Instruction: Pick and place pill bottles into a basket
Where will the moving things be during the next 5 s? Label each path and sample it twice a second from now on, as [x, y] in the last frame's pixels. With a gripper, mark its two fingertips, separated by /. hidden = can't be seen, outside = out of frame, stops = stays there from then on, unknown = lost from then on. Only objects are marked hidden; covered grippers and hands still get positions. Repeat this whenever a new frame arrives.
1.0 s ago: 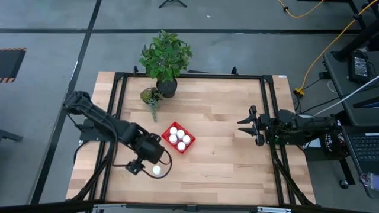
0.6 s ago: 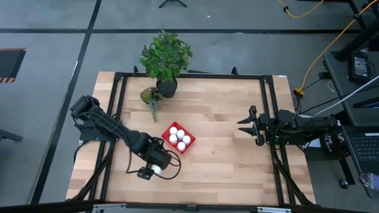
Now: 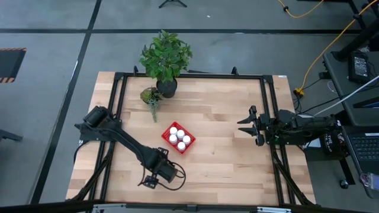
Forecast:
robot's left gripper: [161, 164]/[156, 178] [160, 165]/[157, 175] [170, 161]/[168, 169] [167, 131]/[165, 138] [164, 128]/[163, 135] [167, 130]/[166, 137] [166, 132]/[164, 138] [168, 130]/[166, 137] [169, 130]/[167, 137] [169, 132]/[167, 139] [170, 130]/[169, 140]

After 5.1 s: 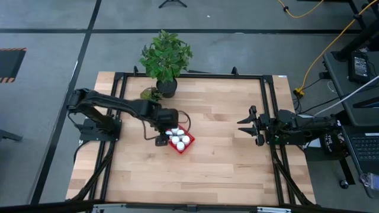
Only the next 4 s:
robot's left gripper: [170, 129]/[169, 139] [153, 103]/[153, 114] [134, 113]/[129, 124] [149, 125]/[144, 135] [151, 109]/[151, 120] [150, 103]/[152, 114] stops

